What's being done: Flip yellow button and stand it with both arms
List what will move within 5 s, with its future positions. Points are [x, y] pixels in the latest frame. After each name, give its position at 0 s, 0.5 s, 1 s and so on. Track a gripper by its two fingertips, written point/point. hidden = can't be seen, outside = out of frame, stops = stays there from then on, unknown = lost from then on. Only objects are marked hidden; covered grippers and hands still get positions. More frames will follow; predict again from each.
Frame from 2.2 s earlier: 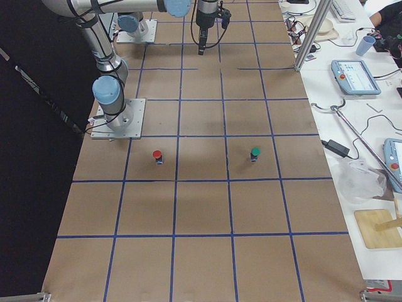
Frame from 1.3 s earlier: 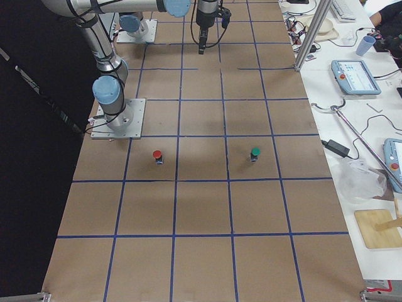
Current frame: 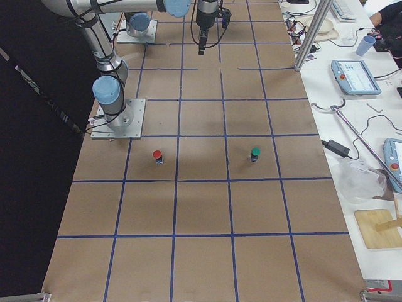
robot's left gripper: outside outside outside/[208, 4] [214, 3]/[207, 6] [214, 4]/[207, 8] stops

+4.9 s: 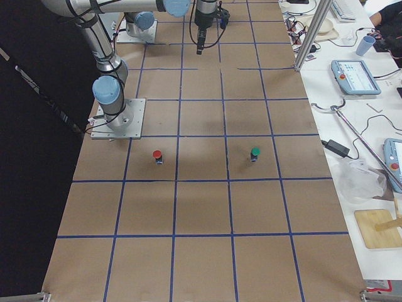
robot's left gripper: [217, 6]/[209, 9] [215, 6]/[211, 8] [213, 4]/[209, 5] [214, 8]/[210, 8] [215, 7]/[211, 5] [208, 3]/outside stops
robot's right gripper: [200, 41]/[199, 54] [200, 41]/[199, 54] [200, 41]/[199, 54] [203, 40]/[200, 54] [211, 36]/[201, 52] [223, 22]/[207, 35] [223, 12]/[204, 19] [219, 7]/[199, 9] [213, 11]/[194, 14] [209, 8]/[191, 11] [211, 7]/[192, 11]

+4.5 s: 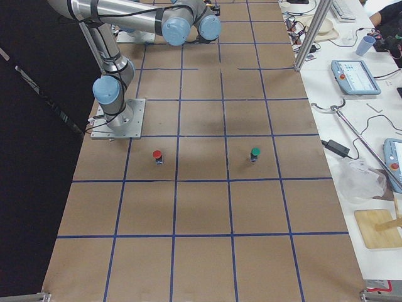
robot's right gripper: [210, 9]/[191, 12] [210, 7]/[192, 10] [215, 7]/[196, 11] [214, 7]/[195, 10] [214, 6]/[196, 9] [212, 7]/[193, 9] [209, 6]/[196, 8] [207, 6]/[199, 7] [207, 5]/[199, 6] [207, 5]/[200, 6] [211, 4]/[192, 7]

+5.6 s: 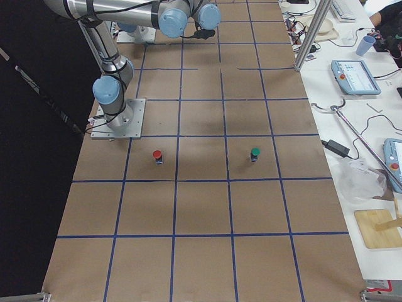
robot's left gripper: [210, 1]/outside [210, 0]/outside [210, 0]/outside outside [210, 0]/outside [210, 0]/outside [210, 0]/outside outside [212, 0]/outside outside outside
robot's right gripper: [206, 7]/[187, 10] [213, 5]/[194, 7] [215, 8]/[197, 9] [213, 7]/[195, 7] [212, 7]/[195, 8] [211, 8]/[195, 8] [207, 8]/[199, 8] [207, 8]/[199, 8] [207, 7]/[199, 8] [207, 18]/[199, 20] [205, 45]/[199, 50]

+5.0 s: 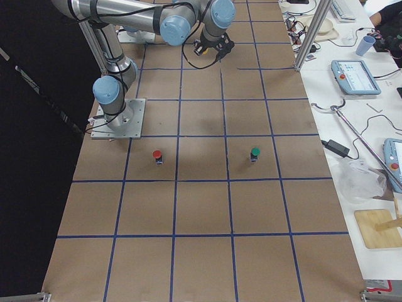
yellow push button: [200, 48] [206, 72] [213, 95] [217, 110] [221, 124] [225, 139] [224, 144] [223, 148] [222, 150] stops
robot's right gripper: [205, 45]/[199, 51] [209, 74]/[209, 82] [219, 94]/[224, 101] [222, 118]/[229, 123] [226, 124]/[233, 128] [227, 131]/[234, 134] [223, 138]/[230, 141] [223, 144]/[230, 147] [222, 146]/[229, 149] [219, 146]/[226, 149] [219, 148]/[226, 152]

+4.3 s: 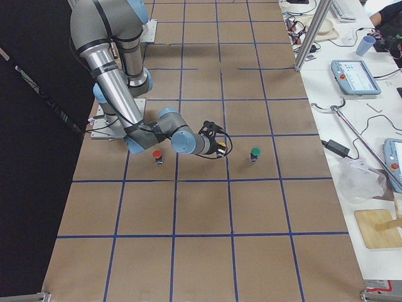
robot's right gripper: [219, 145]/[226, 149] [219, 147]/[226, 151] [219, 149]/[226, 152] [219, 149]/[226, 152] [216, 148]/[228, 154] [216, 146]/[228, 155] [217, 140]/[228, 151] [218, 124]/[224, 140] [221, 101]/[219, 118] [216, 73]/[212, 87] [202, 47]/[199, 59]

